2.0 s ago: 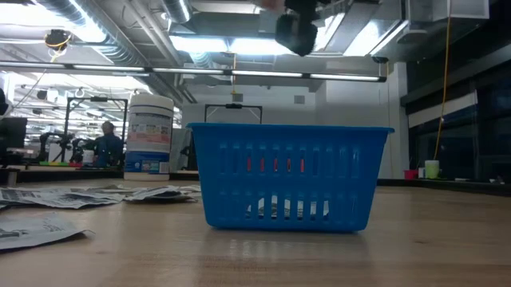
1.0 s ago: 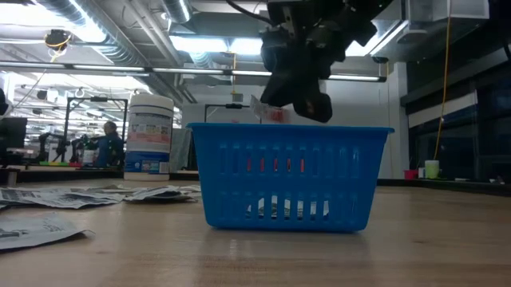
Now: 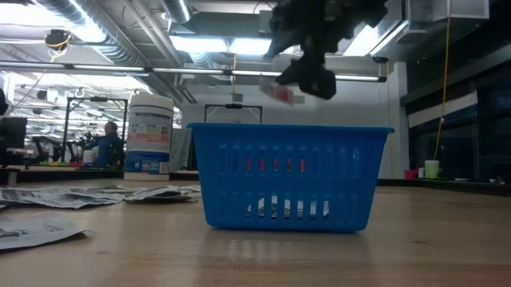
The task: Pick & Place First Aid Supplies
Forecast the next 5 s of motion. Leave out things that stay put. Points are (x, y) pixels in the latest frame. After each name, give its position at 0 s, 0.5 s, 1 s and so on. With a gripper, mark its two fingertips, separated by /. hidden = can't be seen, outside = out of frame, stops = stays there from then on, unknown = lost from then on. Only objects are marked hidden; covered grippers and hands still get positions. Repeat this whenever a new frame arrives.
small red and white packet: (277, 92) (307, 55) hidden hidden hidden hidden hidden hidden hidden hidden hidden
robot's right gripper: (266, 59)/(273, 86) (301, 27)/(305, 56) (284, 72)/(292, 91) (292, 56)/(294, 77) (375, 51)/(370, 68) (417, 53)/(414, 74) (412, 49)/(396, 71) (431, 60)/(408, 76) (430, 68)/(411, 79) stops

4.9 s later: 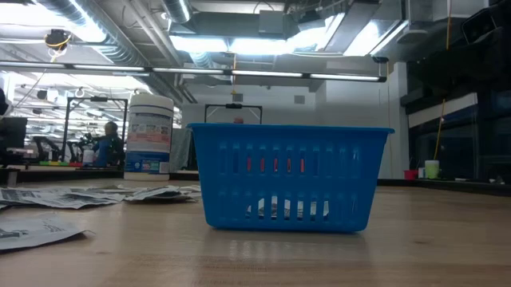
robot's left gripper: outside outside outside outside (104, 43)/(100, 41) (4, 78)/outside outside outside outside outside outside

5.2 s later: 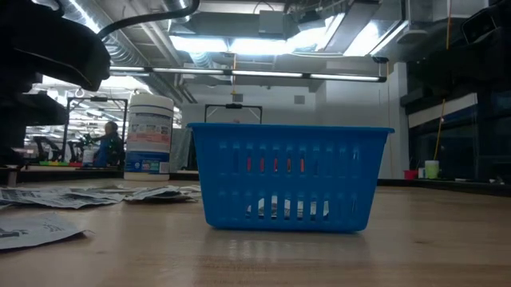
white printed sachet: hidden hidden (44, 16) hidden hidden (296, 56) (284, 144) (286, 175) (289, 205) stops
robot's left gripper: outside outside outside outside outside (302, 28)/(302, 28) (296, 143)/(296, 143) (288, 163)/(287, 161) (303, 148)/(297, 142) (285, 72)/(267, 64) outside

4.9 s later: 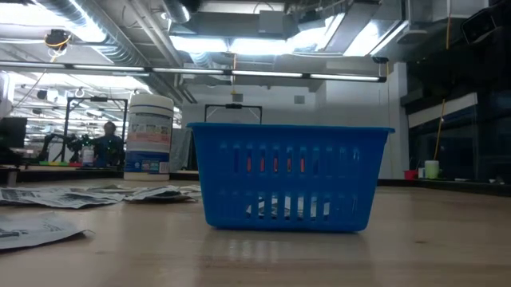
white printed sachet: (29, 232) (29, 232) (29, 232) (29, 232) (28, 231) (27, 225) (19, 224) (8, 228) (8, 228) (8, 228) (7, 214)
robot's left gripper: outside outside outside outside (8, 236)/outside outside outside outside outside (22, 187)/outside (29, 205)/outside

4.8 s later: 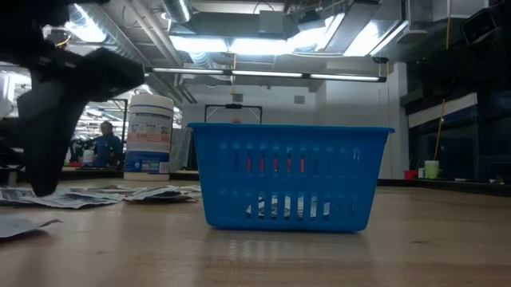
white printed sachet: (8, 228) (5, 194) (3, 169) hidden hidden hidden hidden (295, 29) (280, 126) (267, 206) (267, 206)
robot's left gripper: (33, 194)/outside (23, 220)/outside outside outside outside outside outside (317, 45)/(317, 43) (307, 92)/(310, 80) (312, 95)/(319, 70) (250, 52)/(249, 35)

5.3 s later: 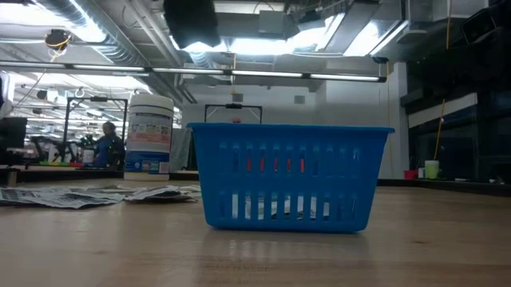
robot's left gripper: (215, 44)/(210, 27) (163, 40)/(151, 20) (59, 20)/outside outside outside outside outside (154, 98)/(142, 95) (173, 146)/(160, 147) (163, 177)/(141, 185) (146, 198)/(121, 207)

